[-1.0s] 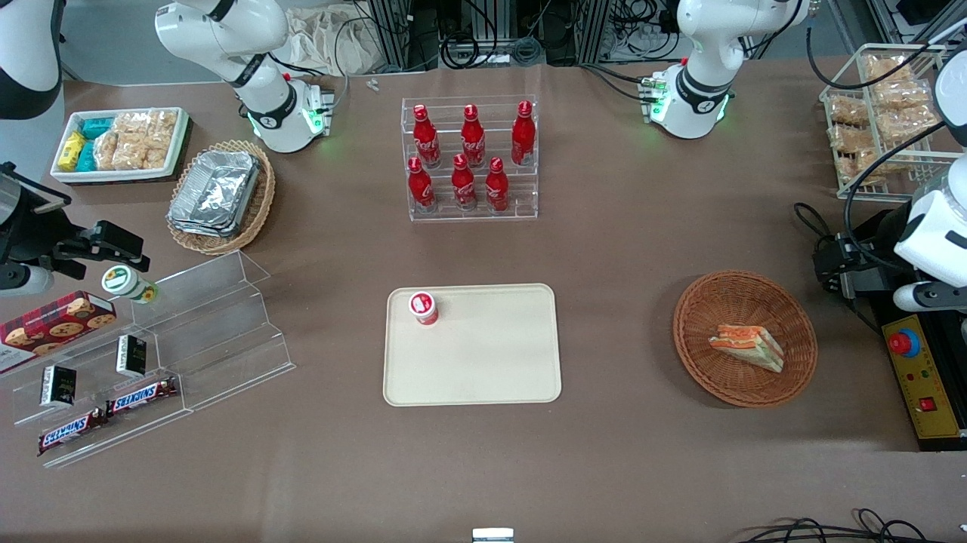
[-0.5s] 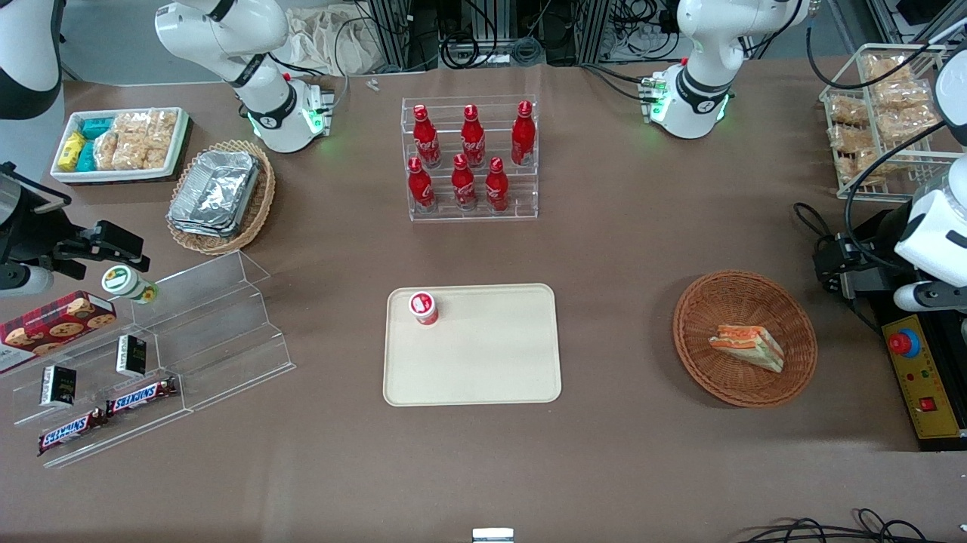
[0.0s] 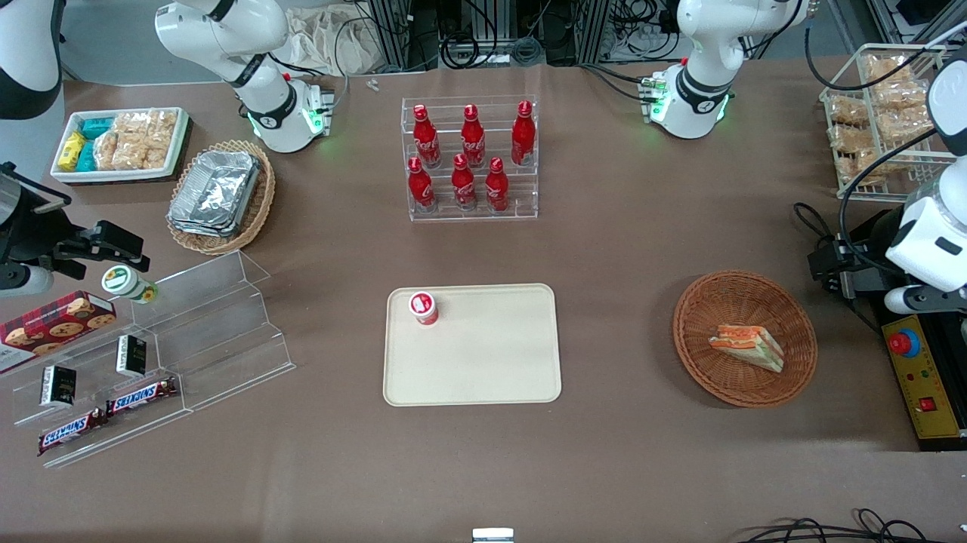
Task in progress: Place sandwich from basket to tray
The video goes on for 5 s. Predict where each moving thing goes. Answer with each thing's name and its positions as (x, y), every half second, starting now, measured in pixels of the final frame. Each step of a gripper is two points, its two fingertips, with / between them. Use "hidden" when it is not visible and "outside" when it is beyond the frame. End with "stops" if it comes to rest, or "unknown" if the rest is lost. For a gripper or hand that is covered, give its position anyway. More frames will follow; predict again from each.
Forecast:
triangular sandwich: (748, 345) (748, 345) (748, 345) (748, 345) (748, 345) (748, 345) (750, 343) (757, 338) (757, 311) (714, 298) (651, 300)
gripper: (812, 278)/(873, 273) (799, 284)/(856, 279) (789, 301)/(838, 290) (772, 323)/(802, 292) (766, 347)/(780, 308) (761, 353)/(771, 313) (755, 354)/(764, 320) (762, 344)/(764, 336) (782, 315)/(784, 307) (721, 284)/(727, 279) (645, 264)/(652, 262)

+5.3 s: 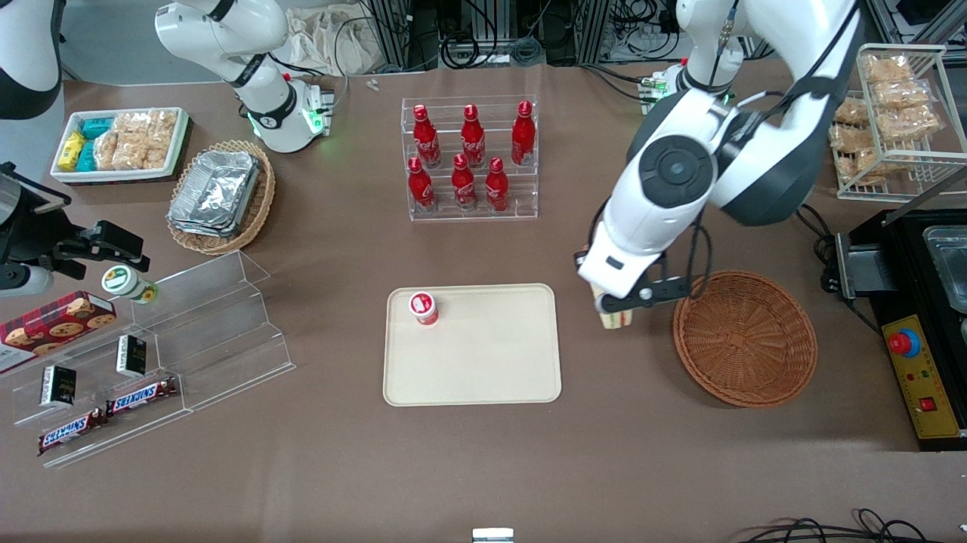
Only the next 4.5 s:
triangular sandwich: (613, 302) (548, 327) (535, 339) stops
gripper: (602, 273)/(609, 272) (541, 303)/(548, 303) (533, 325)/(538, 325) (523, 328)/(545, 328) (538, 300)/(583, 296) (626, 272)/(678, 269) (739, 264)/(799, 270) (789, 255)/(853, 259) (791, 255)/(855, 259) (802, 260)/(865, 261)

